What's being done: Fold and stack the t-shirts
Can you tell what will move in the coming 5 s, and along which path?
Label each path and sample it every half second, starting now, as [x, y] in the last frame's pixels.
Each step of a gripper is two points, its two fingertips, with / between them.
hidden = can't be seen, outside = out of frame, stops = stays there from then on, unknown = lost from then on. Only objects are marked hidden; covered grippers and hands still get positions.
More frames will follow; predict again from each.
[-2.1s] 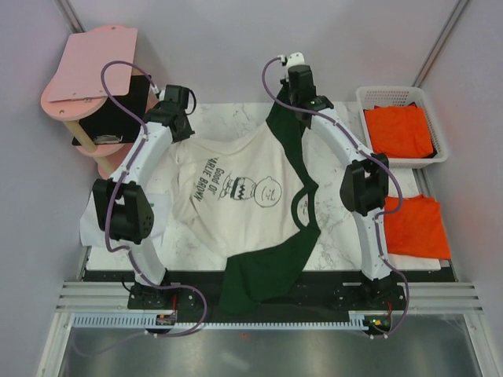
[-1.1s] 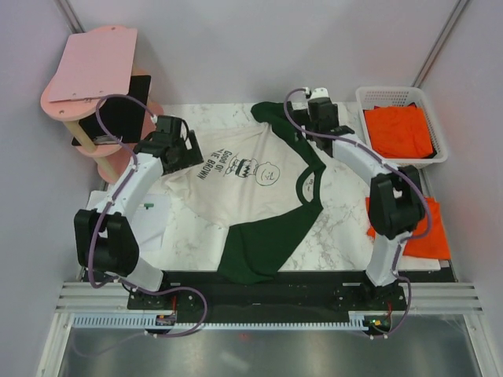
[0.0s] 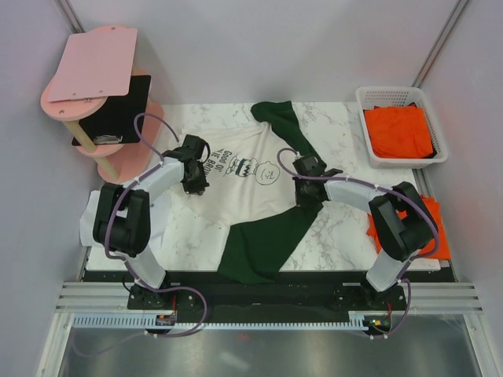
white and green Charlie Brown t-shirt: [252, 188] [259, 184] [273, 177] [277, 176] [277, 176] [278, 176] [283, 177] stops
robot's left gripper: [201, 193]/[201, 193] [203, 191]/[203, 191] [202, 193]/[202, 193] [194, 192]/[194, 192] [184, 195]/[184, 195] [176, 198]/[196, 190] [191, 188]/[191, 188] [196, 192]/[196, 192] [187, 185]/[187, 185] [181, 188]/[181, 188] [194, 212]/[211, 209]
robot's right gripper: [301, 205]/[301, 205] [315, 190]/[315, 190] [339, 170]/[339, 170] [316, 168]/[316, 168] [316, 213]/[316, 213] [325, 214]/[325, 214] [341, 214]/[341, 214] [341, 214]/[341, 214] [346, 213]/[346, 213] stops

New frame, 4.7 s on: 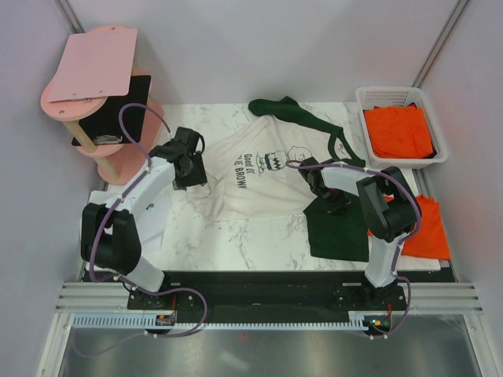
white and green Charlie Brown t-shirt: [284, 177] [284, 177] [284, 177] [282, 179] [280, 182] [278, 183] [278, 183] [278, 183] [275, 182] stops
robot's left gripper: [187, 188]/[203, 184] [196, 212]/[212, 209] [207, 208]/[207, 208] [197, 211]/[197, 211] [182, 200]/[204, 193] [194, 182]/[213, 177] [193, 187]/[211, 182] [195, 179]/[201, 178] [191, 163]/[191, 163] [181, 125]/[181, 125] [169, 128]/[184, 128]

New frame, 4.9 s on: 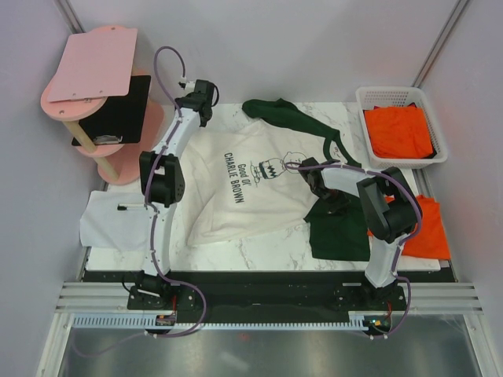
robot's left gripper: [173, 127]/[182, 127] [174, 129]/[198, 130] [185, 203]/[209, 203] [197, 209]/[221, 207] [204, 207]/[223, 206] [213, 203]/[213, 203] [184, 205]/[184, 205] [162, 223]/[185, 211] [191, 166]/[191, 166] [197, 158]/[197, 158] [197, 158]/[197, 158]
robot's right gripper: [346, 213]/[346, 213] [346, 214]/[346, 214] [345, 214]/[345, 214] [344, 214]/[344, 214] [344, 214]/[344, 214] [344, 215]/[344, 215] [344, 215]/[344, 215] [341, 213]/[341, 213] [307, 147]/[307, 147] [292, 134]/[292, 134] [294, 136]/[294, 136]

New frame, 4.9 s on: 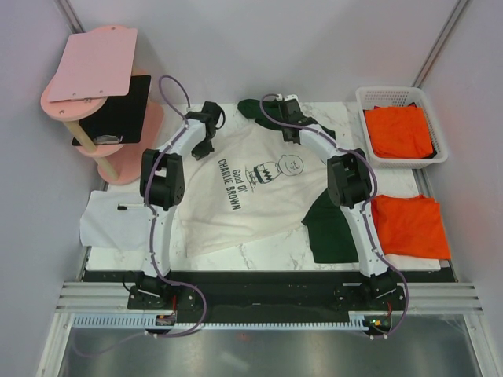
robot's left gripper: [197, 159]/[197, 159] [196, 153]/[196, 153] [199, 145]/[199, 145] [201, 141]/[201, 141] [209, 147]/[209, 147] [202, 174]/[202, 174] [198, 164]/[198, 164] [200, 161]/[201, 161] [184, 194]/[209, 191] [188, 228]/[212, 220] [188, 231]/[210, 221]
robot's right gripper: [293, 135]/[293, 135] [313, 132]/[313, 132] [324, 137]/[324, 137] [322, 118]/[339, 119] [325, 134]/[351, 133] [326, 147]/[352, 147] [323, 150]/[348, 150] [320, 157]/[345, 158] [315, 200]/[337, 207] [338, 226]/[354, 240] [338, 240]/[351, 256]

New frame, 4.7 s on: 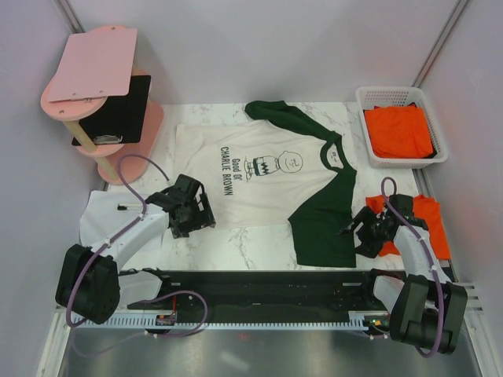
robot's left gripper: [189, 234]/[212, 225] [187, 230]/[210, 219] [189, 229]/[211, 218] [189, 231]/[211, 220] [189, 233]/[211, 223] [190, 233]/[212, 223] [190, 233]/[212, 223] [191, 231]/[213, 222] [189, 221]/[211, 210] [186, 218]/[208, 207] [179, 232]/[200, 224]
robot's right gripper: [338, 233]/[351, 249] [333, 244]/[346, 261] [326, 247]/[334, 264] [326, 236]/[337, 249] [323, 202]/[338, 211] [306, 195]/[325, 193] [292, 261]/[308, 250] [303, 269]/[317, 261] [315, 261]/[327, 253] [321, 260]/[322, 259] [317, 253]/[317, 253]

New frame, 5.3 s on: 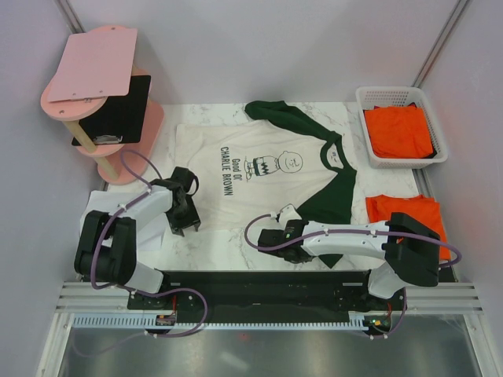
white and green Charlie Brown t-shirt: [266, 179] [266, 178] [265, 172] [264, 165] [263, 161] [263, 158] stops
robot's left gripper: [184, 234]/[195, 229] [189, 229]/[189, 229] [185, 216]/[185, 216] [186, 198]/[186, 198] [185, 191]/[185, 191] [183, 184]/[183, 184] [186, 185]/[186, 185] [178, 182]/[198, 175] [188, 187]/[209, 182] [206, 169]/[211, 168] [216, 175]/[216, 175]
robot's right gripper: [317, 248]/[317, 248] [321, 241]/[321, 241] [321, 219]/[321, 219] [325, 184]/[325, 184] [320, 159]/[320, 159] [316, 146]/[316, 146] [312, 133]/[312, 133] [308, 131]/[313, 128] [311, 136]/[333, 129] [301, 119]/[304, 119] [307, 161]/[307, 161]

